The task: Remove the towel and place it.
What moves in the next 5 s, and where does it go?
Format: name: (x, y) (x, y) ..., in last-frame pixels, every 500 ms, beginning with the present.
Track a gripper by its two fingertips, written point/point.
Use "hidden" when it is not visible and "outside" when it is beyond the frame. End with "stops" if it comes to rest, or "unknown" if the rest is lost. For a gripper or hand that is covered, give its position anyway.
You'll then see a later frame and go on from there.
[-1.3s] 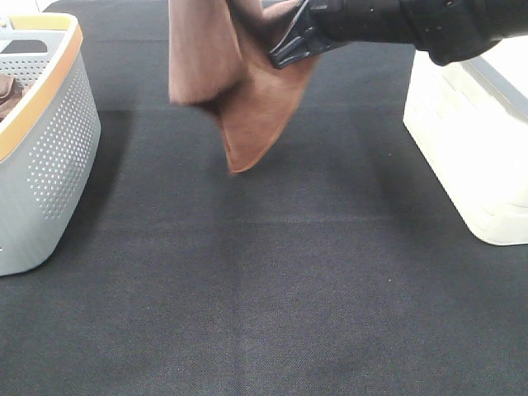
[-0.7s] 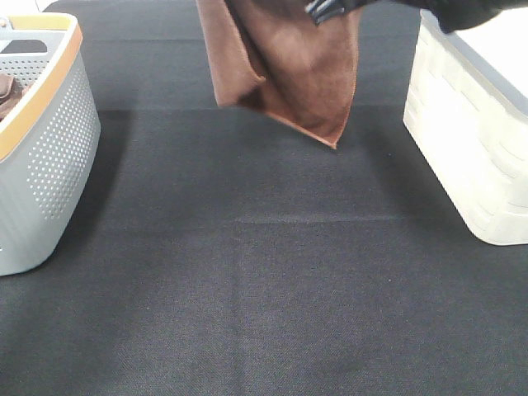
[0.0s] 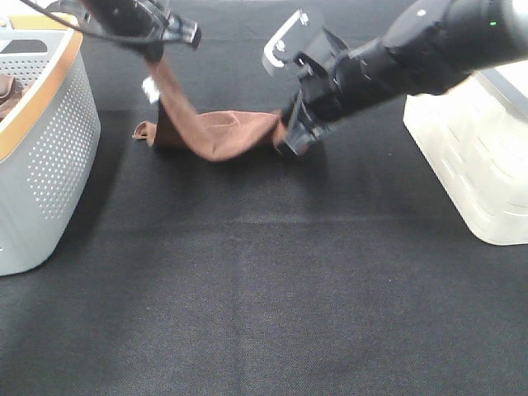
brown towel: (208, 128) (249, 170) (246, 177) (237, 183) (231, 186) stops
left gripper: (151, 62)/(157, 61) (158, 126)/(163, 125) (145, 180)/(152, 180) (143, 125)/(150, 123) (142, 92)/(149, 89) outside outside outside outside outside outside
right gripper: (276, 134)/(279, 140) (362, 185)/(367, 188) (384, 233)/(390, 235) (402, 247)/(409, 249) (413, 255)/(421, 257) outside outside outside outside outside outside

